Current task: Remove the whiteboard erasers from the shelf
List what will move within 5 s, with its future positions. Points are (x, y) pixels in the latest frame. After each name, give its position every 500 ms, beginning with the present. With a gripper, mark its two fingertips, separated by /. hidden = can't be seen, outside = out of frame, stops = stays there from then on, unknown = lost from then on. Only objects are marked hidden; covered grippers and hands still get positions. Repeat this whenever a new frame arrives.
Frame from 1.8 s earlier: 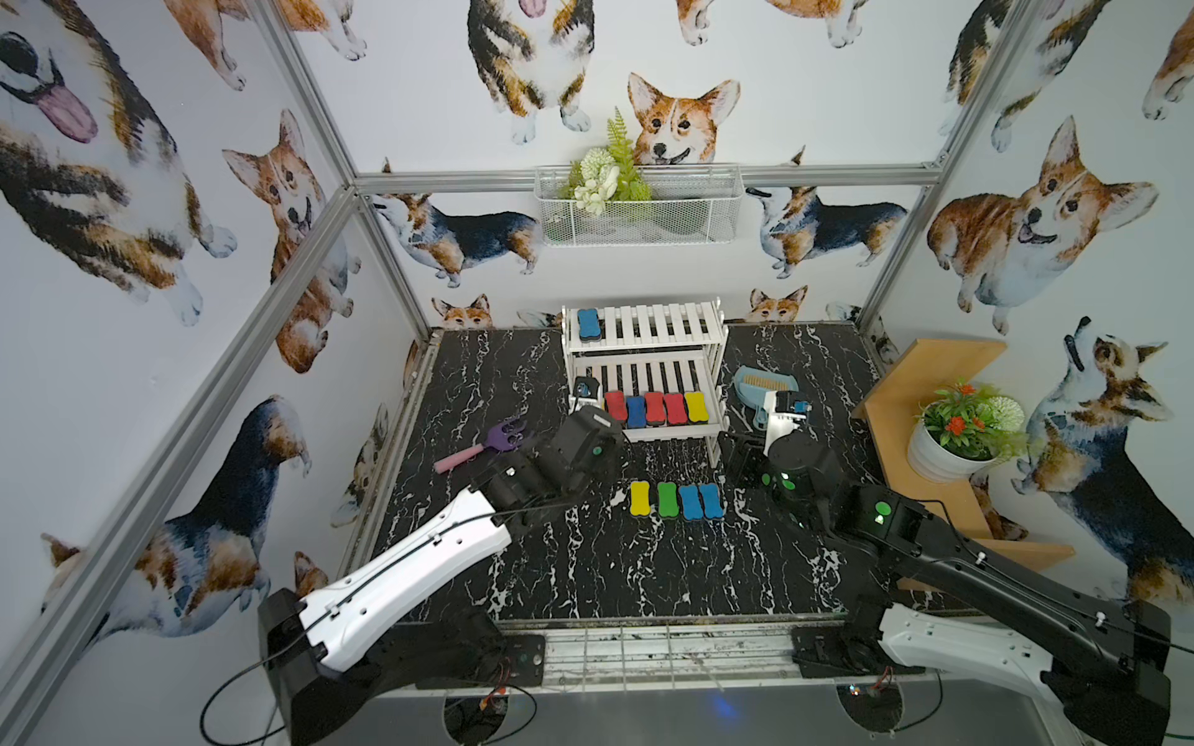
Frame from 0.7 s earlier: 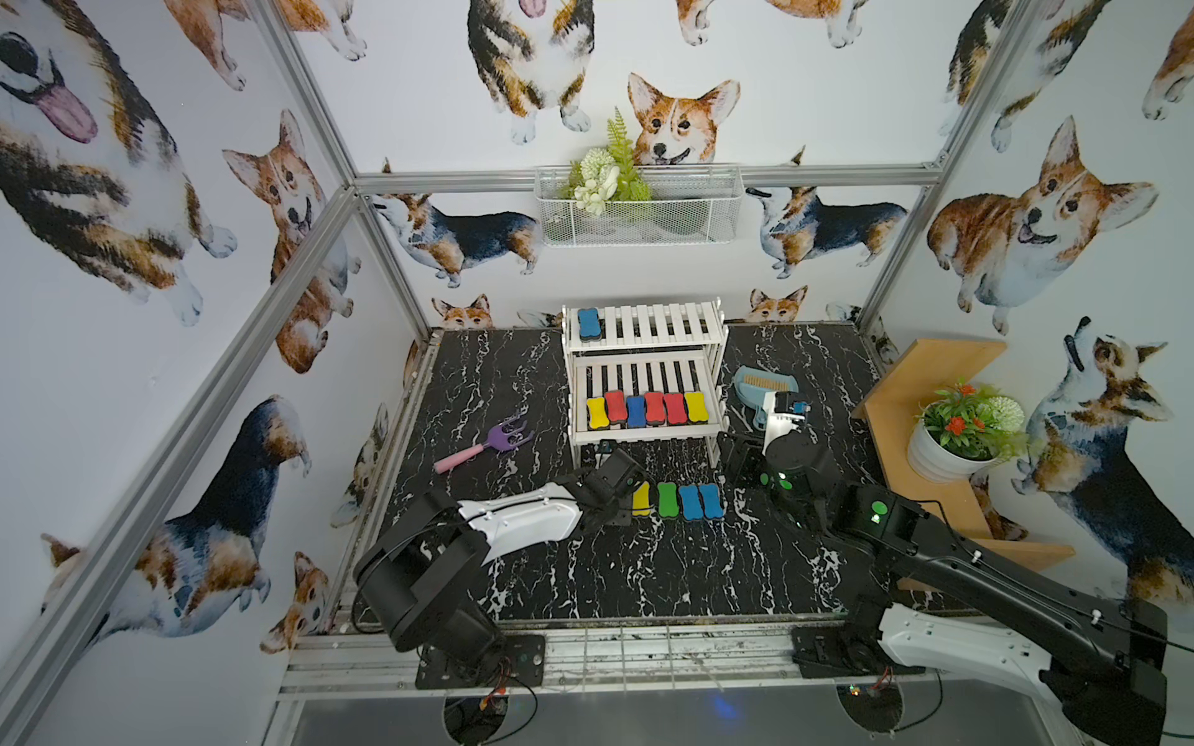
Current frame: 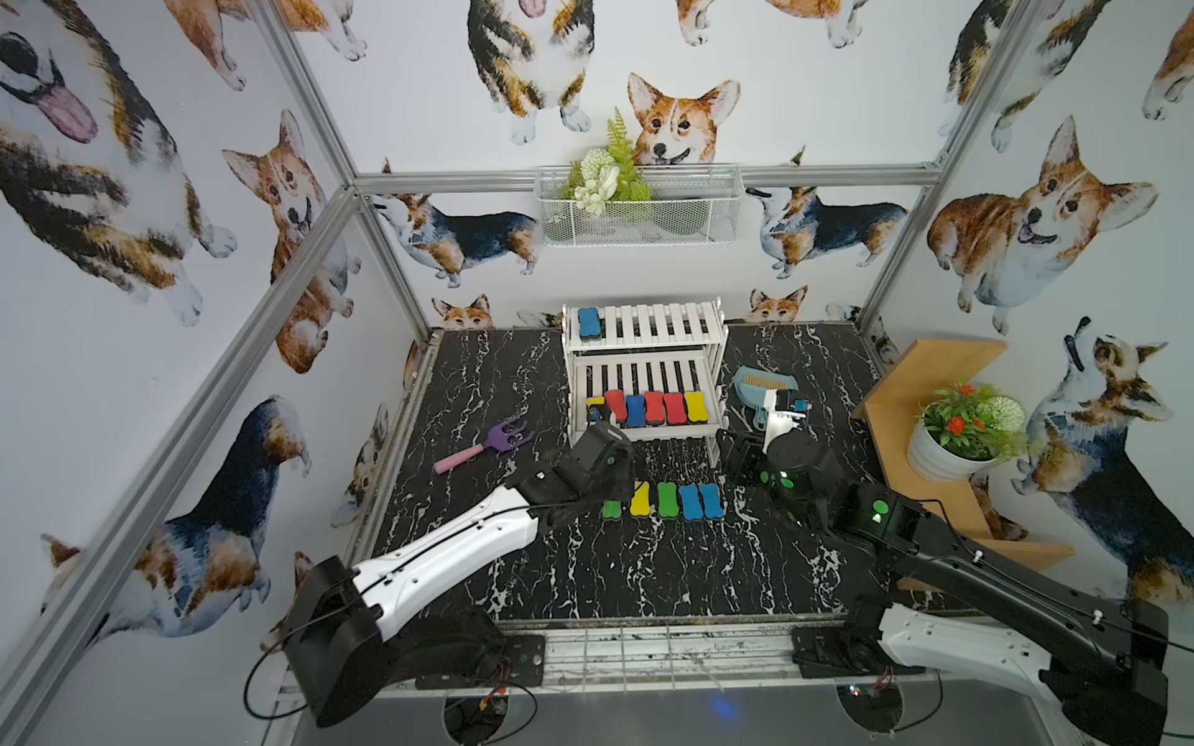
light blue eraser: (590, 325) hidden hidden hidden hidden hidden hidden hidden hidden (588, 504) (588, 504)
left gripper: (603, 472)/(627, 476) (582, 330)/(604, 332) (584, 321)/(610, 323) (582, 326)/(601, 326) (586, 325)/(604, 326) (569, 442)/(588, 448) (575, 511)/(593, 515) (578, 506)/(596, 509) (577, 502)/(601, 506) (581, 487)/(606, 495) (560, 483)/(579, 498)
right gripper: (724, 466)/(729, 442) (718, 461)/(724, 436) (722, 459)/(728, 435) (731, 459)/(737, 435) (737, 461)/(743, 436) (737, 468)/(744, 444) (735, 468)/(743, 444) (734, 468)/(741, 444) (733, 468)/(741, 444) (702, 434)/(714, 417) (685, 414)/(707, 408)

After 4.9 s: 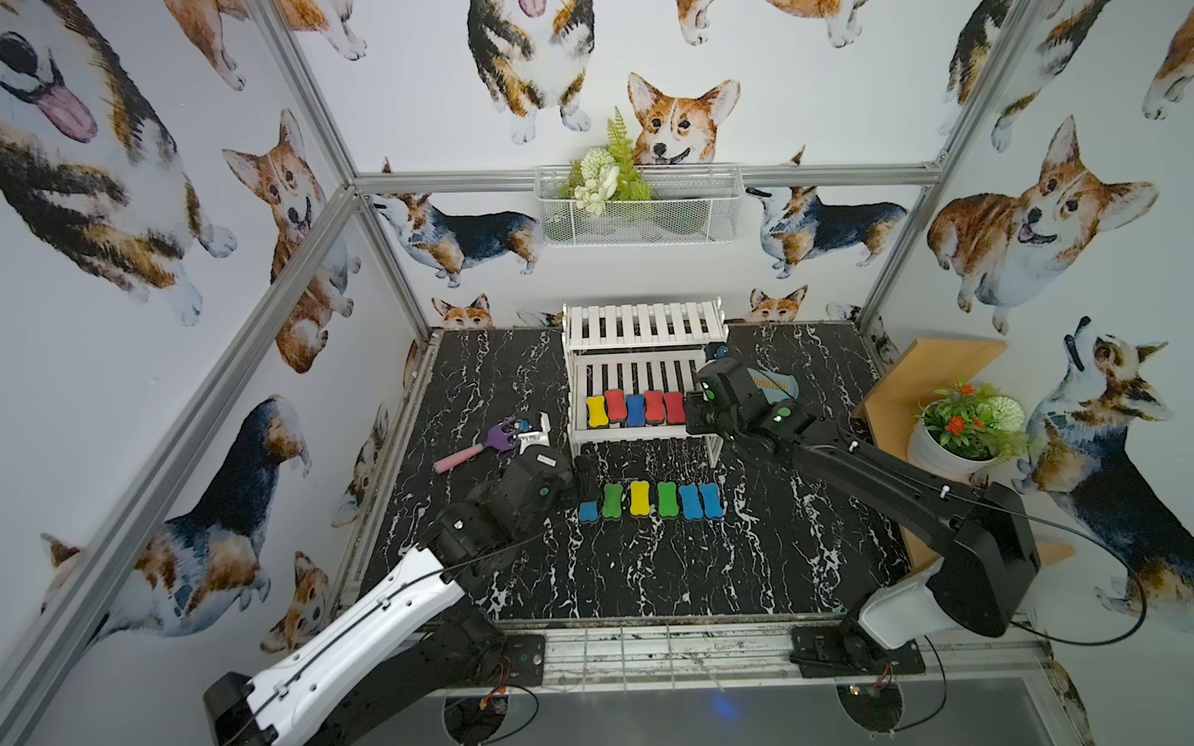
yellow eraser: hidden hidden hidden hidden hidden (718, 487) hidden hidden (716, 543) stops
right gripper: (685, 414)/(707, 408) (685, 411)/(707, 407) (685, 410)/(707, 407) (685, 408)/(703, 407) (699, 455)/(717, 452) (711, 505)/(730, 500) (713, 544)/(732, 540) (708, 542)/(731, 538) (695, 502)/(718, 497) (675, 431)/(695, 424) (668, 417)/(688, 413)

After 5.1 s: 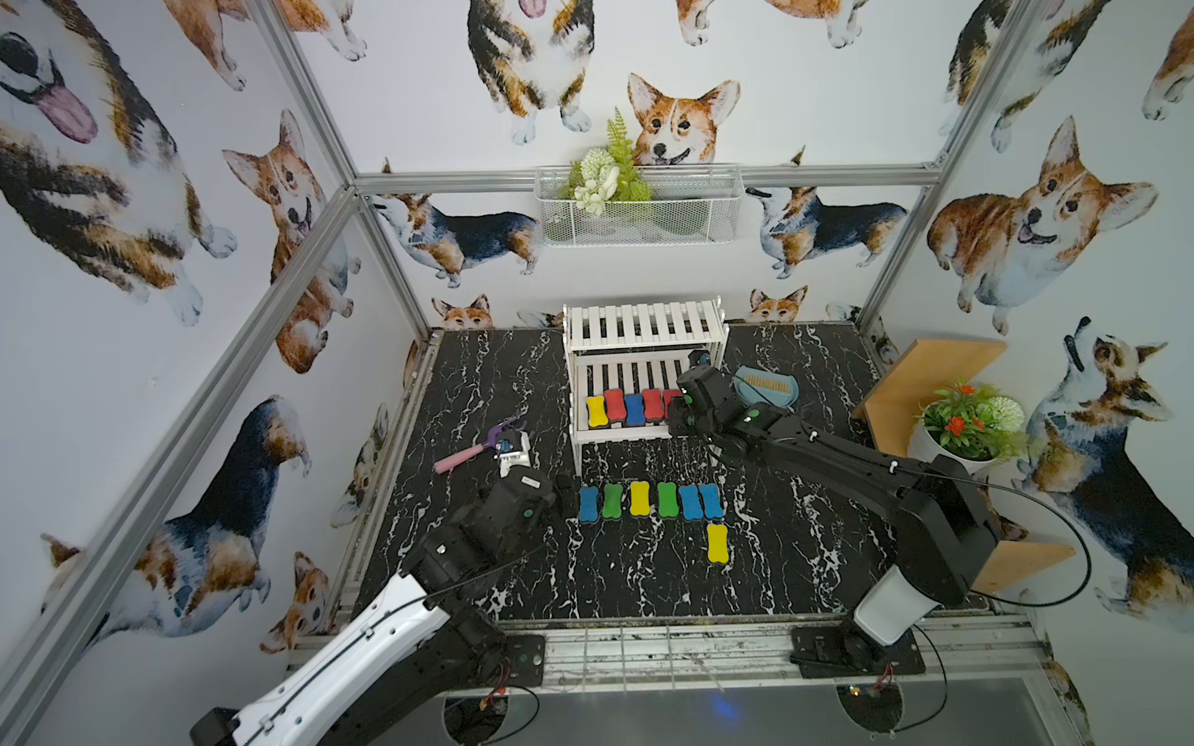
red eraser: (674, 405) hidden hidden hidden hidden hidden (697, 465) (687, 524) hidden (688, 539) (688, 539)
right gripper: (668, 416)/(688, 412) (668, 407)/(690, 403) (666, 407)/(687, 403) (666, 406)/(686, 402) (666, 405)/(685, 401) (675, 425)/(693, 419) (692, 477)/(707, 466) (681, 529)/(699, 522) (679, 541)/(699, 537) (675, 525)/(700, 520) (664, 438)/(681, 427)

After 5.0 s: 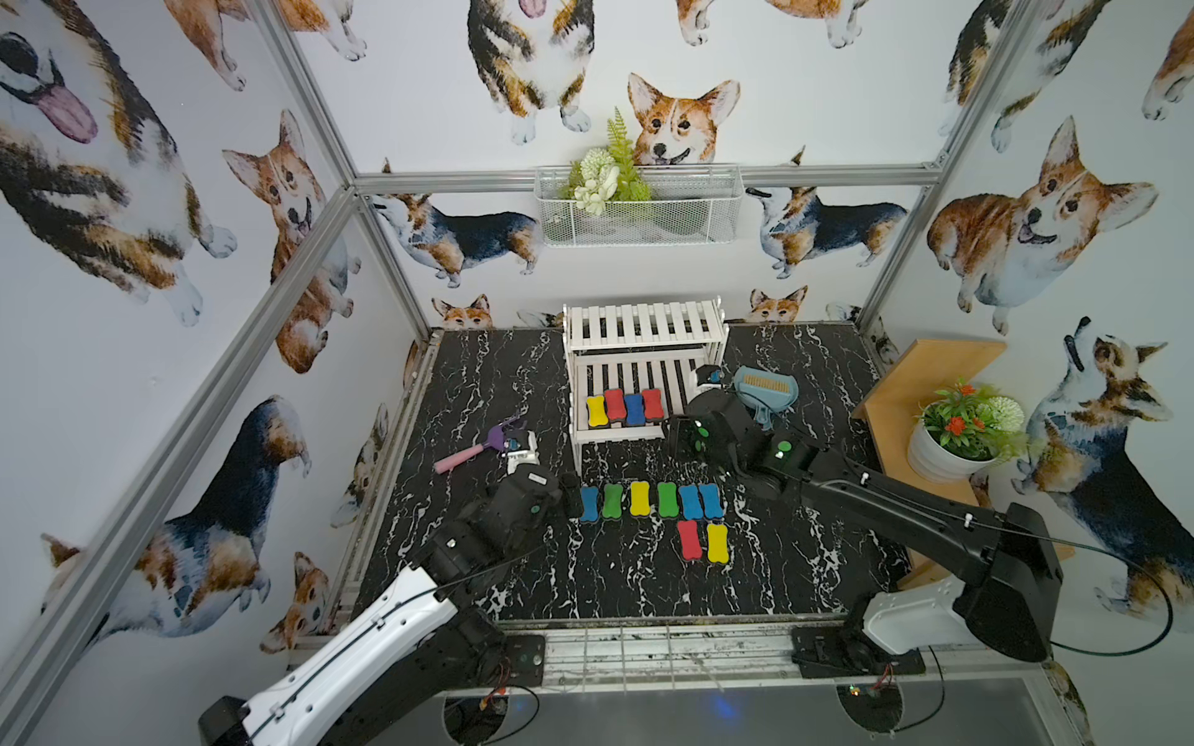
red eraser: (653, 405) (653, 405) (658, 401) (660, 399) hidden hidden hidden hidden (663, 520) hidden (662, 539)
right gripper: (664, 438)/(681, 427) (655, 414)/(674, 408) (658, 412)/(677, 405) (653, 403)/(674, 398) (651, 404)/(671, 398) (649, 404)/(668, 399) (649, 406)/(668, 401) (656, 468)/(673, 459) (661, 527)/(676, 517) (653, 543)/(674, 537) (646, 530)/(672, 526)

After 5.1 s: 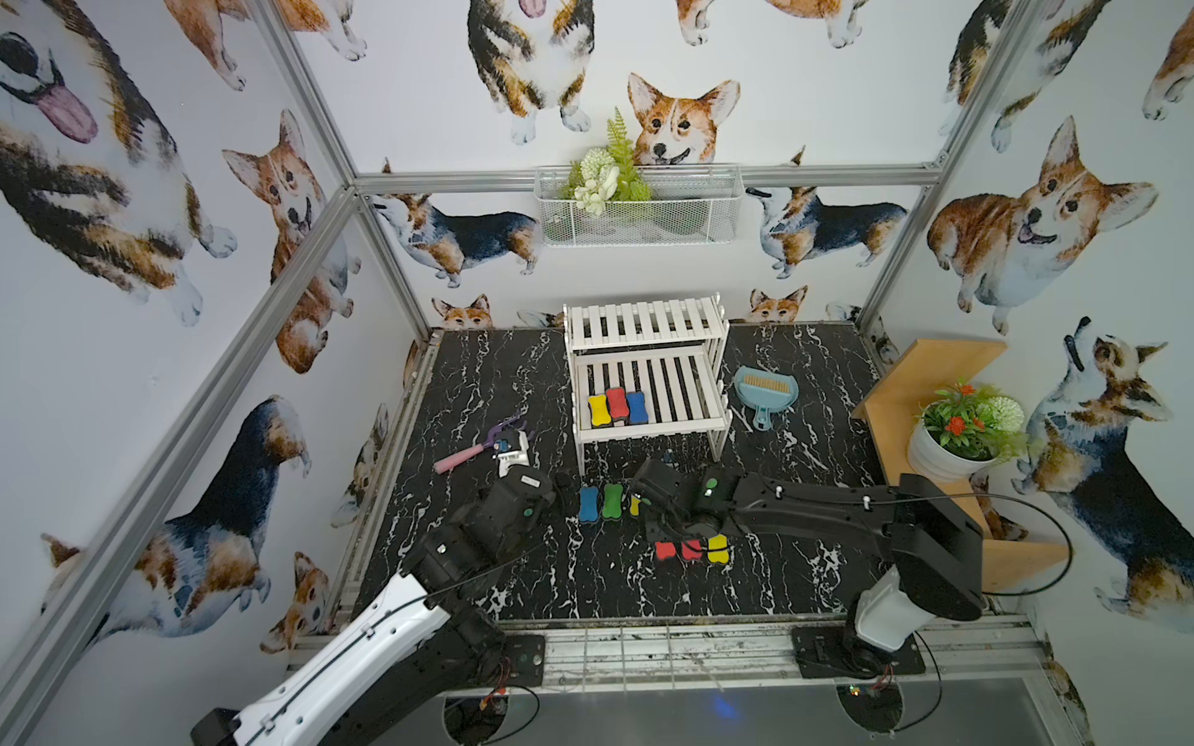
left gripper: (556, 492)/(575, 509) (560, 492)/(578, 509) (563, 492)/(582, 509) (568, 488)/(587, 504) (584, 470)/(605, 483) (622, 430)/(646, 435) (625, 421)/(649, 427) (623, 418)/(648, 423) (624, 415)/(649, 419) stops
right gripper: (645, 528)/(672, 524) (735, 440)/(748, 421) (737, 410)/(750, 392) (736, 427)/(749, 408) (740, 434)/(752, 413) (758, 454)/(769, 432) (761, 461)/(773, 438) stops

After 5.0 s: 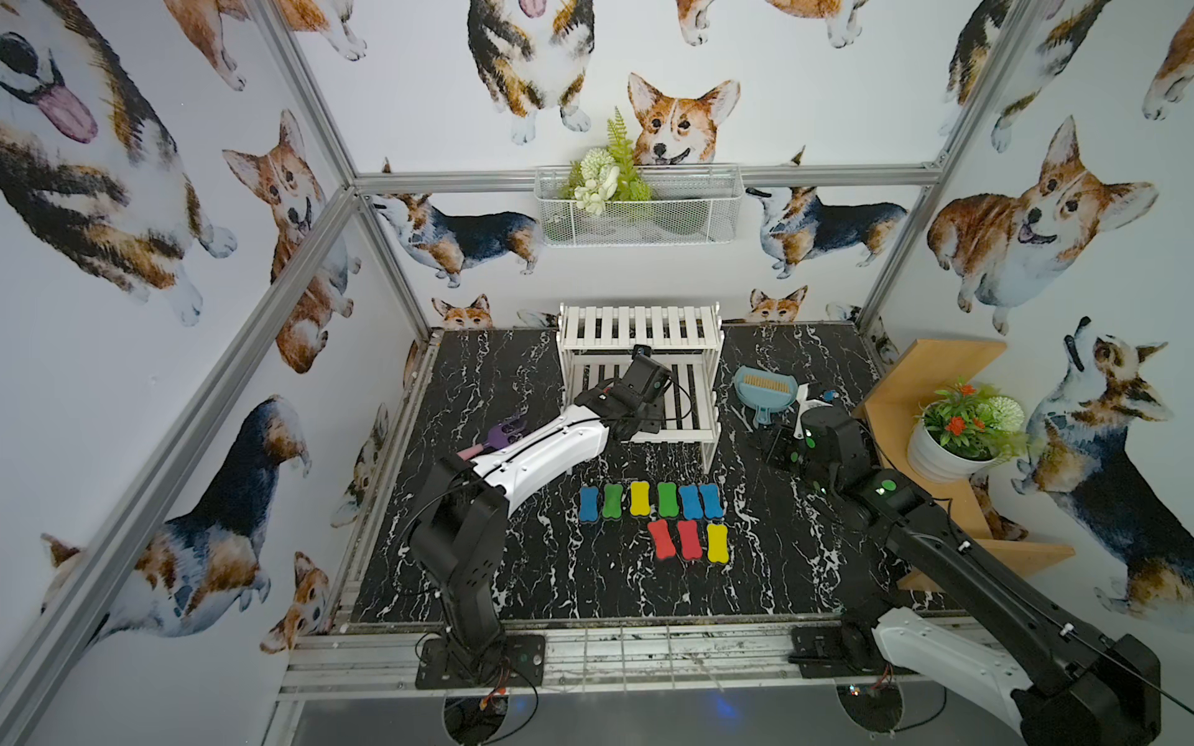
left gripper: (627, 408)/(645, 412) (629, 403)/(647, 407) (612, 504)/(631, 509) (628, 534)/(647, 538) (634, 539)/(655, 541) (632, 528)/(659, 532) (608, 423)/(632, 429) (606, 418)/(630, 422) (604, 412)/(628, 416) (603, 405)/(626, 409) (603, 403)/(625, 407)

